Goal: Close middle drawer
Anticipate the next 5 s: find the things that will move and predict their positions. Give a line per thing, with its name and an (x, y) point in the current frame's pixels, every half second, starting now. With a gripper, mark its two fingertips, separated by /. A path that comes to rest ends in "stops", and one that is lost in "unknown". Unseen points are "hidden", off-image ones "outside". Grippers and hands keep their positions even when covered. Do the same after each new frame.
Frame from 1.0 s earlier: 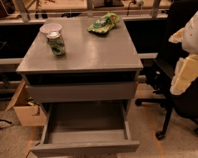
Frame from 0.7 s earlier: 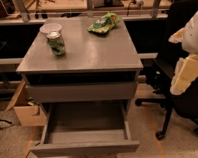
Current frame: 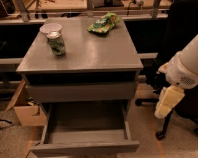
grey middle drawer: (85, 129) (85, 129) (85, 129) (85, 129) (85, 129) (85, 129) (85, 129) (85, 129) (85, 126) (85, 123) (85, 119)
robot gripper: (159, 70)/(159, 116) (149, 96)/(144, 137) (145, 105)/(140, 144) (141, 115)/(132, 148) (134, 127)/(126, 150) (128, 133)/(121, 155) (124, 140)/(118, 157) (120, 142)/(114, 157) (117, 139)/(111, 153) (114, 135)/(109, 147) (113, 131)/(107, 142)

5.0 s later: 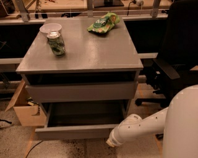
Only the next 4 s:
grey middle drawer: (85, 119) (85, 117) (85, 115) (85, 113) (85, 111) (85, 109) stops
robot gripper: (113, 131)/(107, 142) (108, 126)/(102, 137) (104, 122)/(98, 131) (100, 118)/(94, 126) (97, 114)/(91, 121) (95, 111)/(90, 118) (97, 111)/(91, 118) (102, 113)/(96, 120) (111, 115)/(106, 123)

